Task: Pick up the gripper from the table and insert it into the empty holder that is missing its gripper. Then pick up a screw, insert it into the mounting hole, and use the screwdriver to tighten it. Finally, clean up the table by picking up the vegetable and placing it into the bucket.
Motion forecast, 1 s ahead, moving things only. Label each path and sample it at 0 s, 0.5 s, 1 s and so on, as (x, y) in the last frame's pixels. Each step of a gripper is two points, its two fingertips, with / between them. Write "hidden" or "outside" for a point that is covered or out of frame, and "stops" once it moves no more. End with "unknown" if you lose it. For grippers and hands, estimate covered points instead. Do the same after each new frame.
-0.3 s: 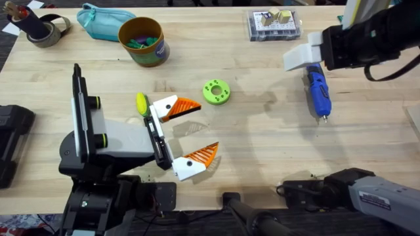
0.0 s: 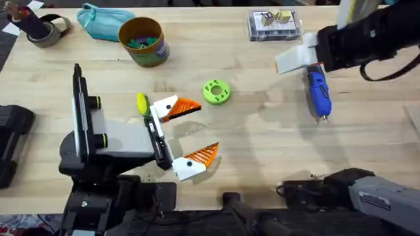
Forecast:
left gripper: (201, 107)/(219, 142) (202, 109)/(218, 140) (209, 122)/(210, 123)
right gripper: (276, 67)/(298, 55) (261, 81)/(282, 64) (264, 81)/(285, 64)

